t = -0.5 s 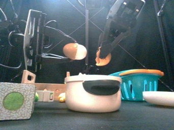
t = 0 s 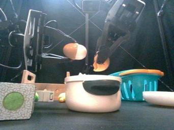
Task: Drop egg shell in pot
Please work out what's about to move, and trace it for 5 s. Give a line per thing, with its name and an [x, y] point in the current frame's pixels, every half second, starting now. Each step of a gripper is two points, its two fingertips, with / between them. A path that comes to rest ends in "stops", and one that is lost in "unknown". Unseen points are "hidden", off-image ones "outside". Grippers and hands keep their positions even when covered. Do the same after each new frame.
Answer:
toy egg in half shell: [75, 51] [75, 50] [75, 49] [75, 48] [76, 47] [75, 51] [75, 50] [74, 48] [68, 49] [58, 47] [57, 48]
left gripper: [77, 43]/[73, 60] [76, 41]/[74, 59] [76, 40]/[74, 58] [77, 38]/[74, 57] [78, 38]/[75, 57] [76, 42]/[74, 60] [75, 41]/[74, 58] [74, 39]/[73, 56] [69, 41]/[67, 57] [58, 40]/[57, 55] [58, 40]/[57, 56]
right gripper: [99, 63]/[98, 61] [102, 54]/[100, 59] [105, 46]/[102, 56] [109, 35]/[104, 52] [112, 24]/[103, 46] [106, 41]/[99, 58] [105, 49]/[99, 63] [104, 57]/[98, 68] [97, 64]/[94, 74] [97, 73]/[94, 79] [99, 83]/[97, 85]

